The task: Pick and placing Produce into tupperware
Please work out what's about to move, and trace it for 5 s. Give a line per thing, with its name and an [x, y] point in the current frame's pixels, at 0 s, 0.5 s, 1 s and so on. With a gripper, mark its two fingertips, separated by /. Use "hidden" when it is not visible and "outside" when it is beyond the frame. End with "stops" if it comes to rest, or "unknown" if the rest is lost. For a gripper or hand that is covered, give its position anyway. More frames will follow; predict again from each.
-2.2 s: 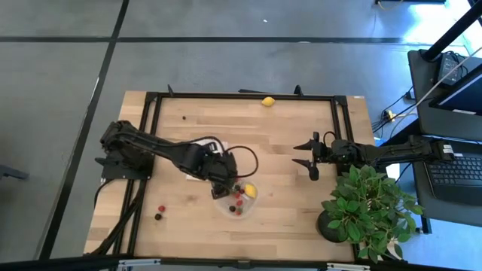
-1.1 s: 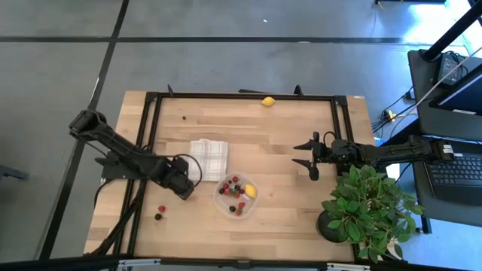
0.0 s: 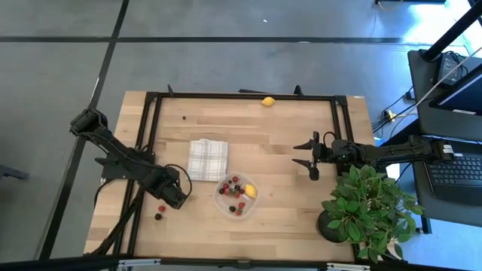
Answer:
robot's left gripper: [162, 193]/[172, 199] [161, 198]/[171, 204] [159, 204]/[168, 211] [158, 205]/[166, 212] [159, 205]/[167, 211] [159, 205]/[167, 211] [159, 206]/[167, 211] [159, 208]/[166, 212] [160, 209]/[164, 212] [168, 205]/[172, 208] [202, 207]/[203, 211]

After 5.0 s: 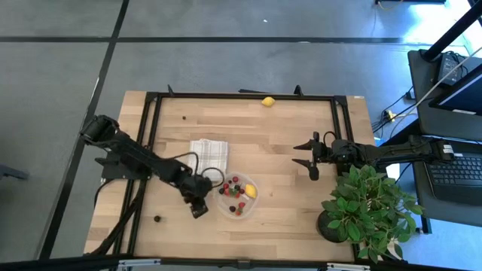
red raspberry: hidden [228, 196] [230, 198] [230, 199] [230, 200] hidden hidden [221, 203] stops
robot's left gripper: [202, 207]/[203, 211] [229, 194]/[229, 199] [232, 196]/[232, 201] [231, 196]/[231, 202] [231, 196]/[231, 203] [229, 197]/[229, 209] [202, 185]/[208, 195] [161, 203]/[172, 208] [154, 214]/[165, 219] stops

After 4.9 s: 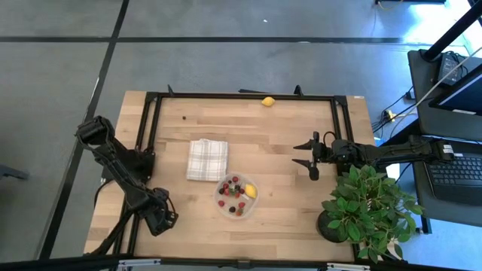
robot's left gripper: [153, 214]/[164, 219] [154, 214]/[165, 220] [153, 214]/[164, 220] [153, 213]/[163, 219] [154, 214]/[162, 219] [163, 217]/[167, 220] [165, 216]/[168, 218] [165, 217]/[168, 218] [158, 220]/[162, 224] [159, 217]/[166, 223] [162, 214]/[169, 219]

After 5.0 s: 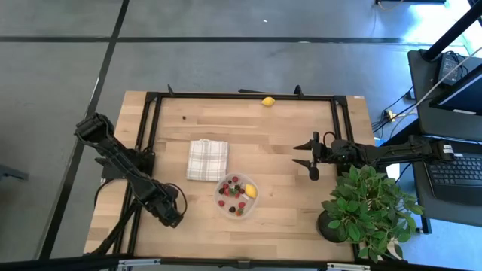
robot's left gripper: [162, 214]/[169, 219] [160, 213]/[167, 219] [159, 216]/[167, 222] [159, 217]/[166, 222] [157, 219]/[164, 224] [157, 218]/[165, 223] [157, 218]/[164, 224] [158, 219]/[163, 223] [160, 219]/[164, 223] [184, 214]/[187, 218] [222, 204]/[222, 209]

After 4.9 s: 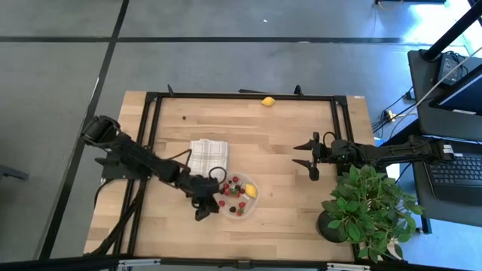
blackberry: [216, 209] [223, 198] [224, 196] [224, 196] [225, 196] [226, 198] [228, 201] stops
robot's left gripper: [219, 207]/[219, 211] [227, 196]/[227, 200] [227, 194]/[227, 200] [227, 194]/[227, 200] [227, 194]/[227, 200] [228, 193]/[228, 198] [229, 189]/[228, 198] [219, 159]/[222, 167] [191, 122]/[198, 126] [188, 113]/[196, 116] [181, 111]/[189, 113]

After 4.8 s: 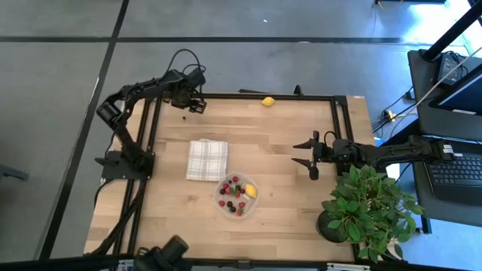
robot's left gripper: [183, 109]/[191, 111] [181, 114]/[189, 116] [181, 117]/[188, 118] [181, 117]/[189, 118] [181, 117]/[188, 119] [184, 118]/[187, 119] [184, 118]/[186, 119] stops

